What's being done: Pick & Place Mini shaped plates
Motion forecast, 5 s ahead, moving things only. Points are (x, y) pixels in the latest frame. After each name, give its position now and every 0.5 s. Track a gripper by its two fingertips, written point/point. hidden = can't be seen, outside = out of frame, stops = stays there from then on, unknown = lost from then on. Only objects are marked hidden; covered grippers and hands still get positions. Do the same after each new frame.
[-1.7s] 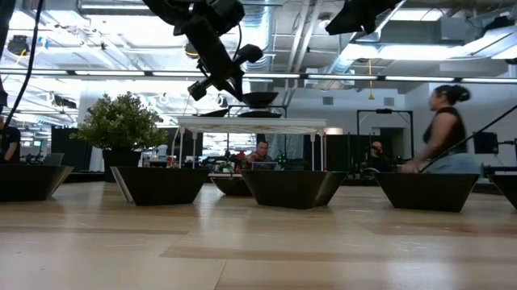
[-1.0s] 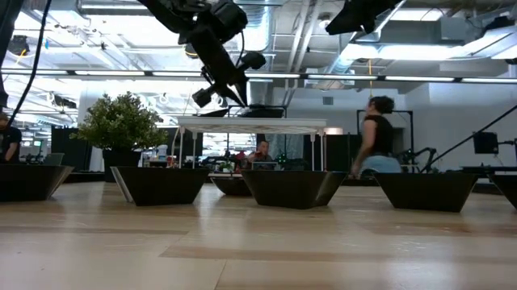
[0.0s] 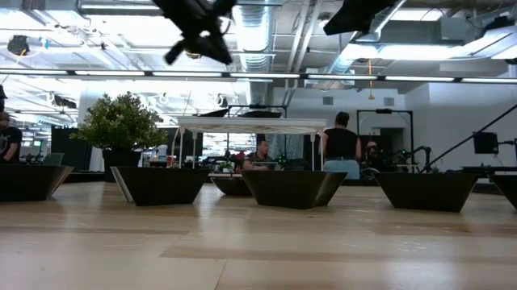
black oval mini dish: (242, 186) (242, 186) (242, 186) (242, 186) (242, 186) (244, 186) (254, 185) (254, 186) (254, 186) (254, 186) (249, 180)
left gripper: (228, 64)/(232, 61) (179, 68)/(183, 63) (147, 72)/(151, 66) (141, 75)/(145, 68) (141, 75)/(145, 68) (141, 76)/(145, 69) (141, 78)/(144, 71) (139, 83)/(142, 76) stops
right gripper: (323, 28)/(327, 35) (303, 20)/(307, 24) (288, 42)/(293, 44) (279, 103)/(287, 105) (267, 154)/(280, 160) (258, 168)/(272, 175) (266, 184)/(280, 190) (269, 184)/(285, 191) (270, 184)/(287, 191) (275, 184)/(282, 189) (271, 176)/(276, 180)

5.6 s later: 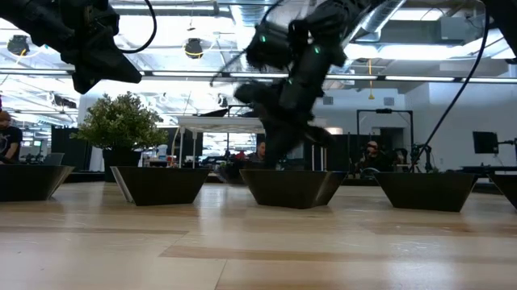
black oval mini dish: (243, 172) (257, 91) (264, 46) (263, 55) (262, 65) (260, 80) (262, 91) (262, 94) (263, 99) (261, 112) (261, 115)
left gripper: (138, 83)/(141, 77) (140, 81)/(143, 75) (142, 78)/(145, 72) (145, 72)/(148, 65) (148, 66)/(152, 59) (150, 61)/(153, 54) stops
right gripper: (264, 164)/(270, 169) (269, 85)/(274, 90) (271, 41)/(276, 45) (267, 49)/(272, 53) (264, 57)/(268, 61) (260, 72)/(264, 76) (260, 81)/(264, 85) (261, 84)/(265, 88) (261, 87)/(266, 91) (259, 88)/(264, 91) (278, 65)/(294, 71)

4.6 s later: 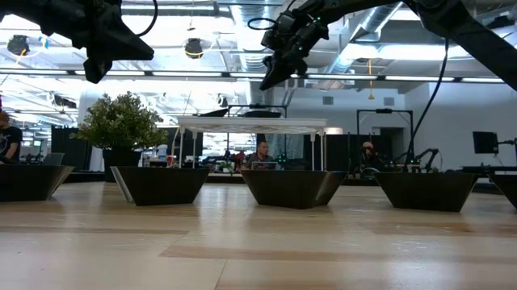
left gripper: (151, 60)/(154, 52) (152, 57)/(156, 50) (153, 56)/(156, 49) (153, 54)/(156, 48) (159, 43)/(161, 36) (173, 48)/(176, 42) (169, 87)/(175, 84) (144, 135)/(151, 134) (126, 158)/(133, 157) (143, 162)/(158, 155) (134, 181)/(156, 171)
right gripper: (258, 88)/(263, 91) (283, 59)/(301, 66) (294, 40)/(319, 47) (288, 44)/(311, 48) (308, 59)/(316, 60) (353, 39)/(357, 43) (387, 32)/(390, 38) (407, 32)/(409, 39) stops

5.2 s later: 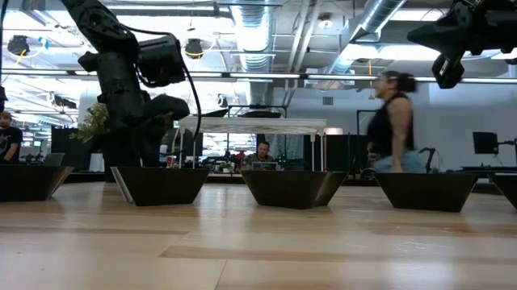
black oval mini dish: hidden hidden hidden (220, 47) (270, 29) (271, 59) (266, 84) (264, 96) (263, 107) stops
left gripper: (131, 187)/(156, 177) (139, 188)/(147, 184) (172, 123)/(175, 119) (204, 59)/(204, 54) (253, 38)/(254, 35) (253, 62)/(255, 59) (248, 86)/(251, 83) (247, 98)/(250, 95) (246, 109)/(249, 106) (246, 107)/(250, 104) (245, 106)/(251, 101)
right gripper: (406, 35)/(409, 41) (406, 35)/(409, 41) (406, 36)/(408, 42) (405, 37)/(407, 43) (403, 41)/(406, 47) (402, 47)/(405, 53) (402, 53)/(405, 60) stops

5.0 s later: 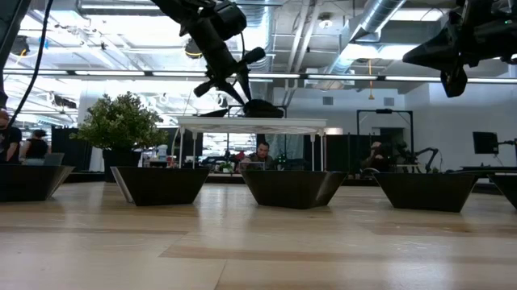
black square mini bowl: (23, 183) (23, 183) (23, 183) (23, 183) (23, 183) (23, 183) (23, 183) (21, 183) (55, 107) (170, 37) (264, 36)
left gripper: (245, 106)/(251, 101) (240, 81)/(247, 76) (180, 69)/(192, 63) (88, 109)/(100, 103) (47, 147)/(57, 141) (35, 164)/(46, 158) (24, 180)/(36, 175) (15, 185)/(24, 180) (37, 117)/(43, 110) (147, 50)/(150, 42) (244, 45)/(248, 38)
right gripper: (402, 56)/(405, 62) (402, 56)/(405, 62) (402, 56)/(405, 62) (402, 56)/(405, 62) (402, 56)/(405, 62) (402, 56)/(405, 62) (402, 56)/(405, 62) (402, 56)/(405, 62) (402, 40)/(405, 46) (389, 21)/(392, 26) (365, 15)/(368, 22)

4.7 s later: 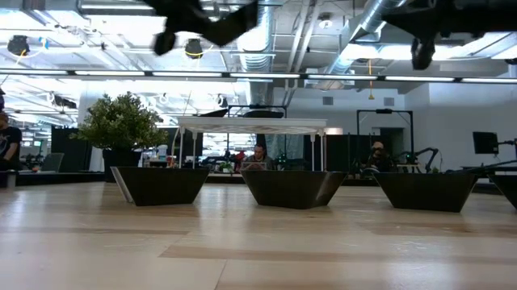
black square mini bowl: (231, 24) (287, 44) (284, 43) (282, 42) (283, 39) (285, 36) (286, 35) (288, 35) (292, 38) (301, 59) (309, 79)
left gripper: (209, 35)/(212, 28) (267, 52)/(271, 44) (265, 50)/(269, 43) (263, 49)/(267, 42) (263, 45)/(268, 39) (265, 43)/(268, 37) (266, 42)/(269, 36) (261, 36)/(270, 24) (255, 30)/(271, 13) outside outside
right gripper: (380, 14)/(383, 20) (355, 16)/(359, 23) (332, 20)/(336, 28) (308, 25)/(314, 33) (300, 26)/(304, 35) (302, 26)/(305, 34) (303, 27)/(305, 33) (304, 28)/(306, 33) (306, 32)/(309, 37) (312, 52)/(315, 56) (317, 74)/(320, 77)

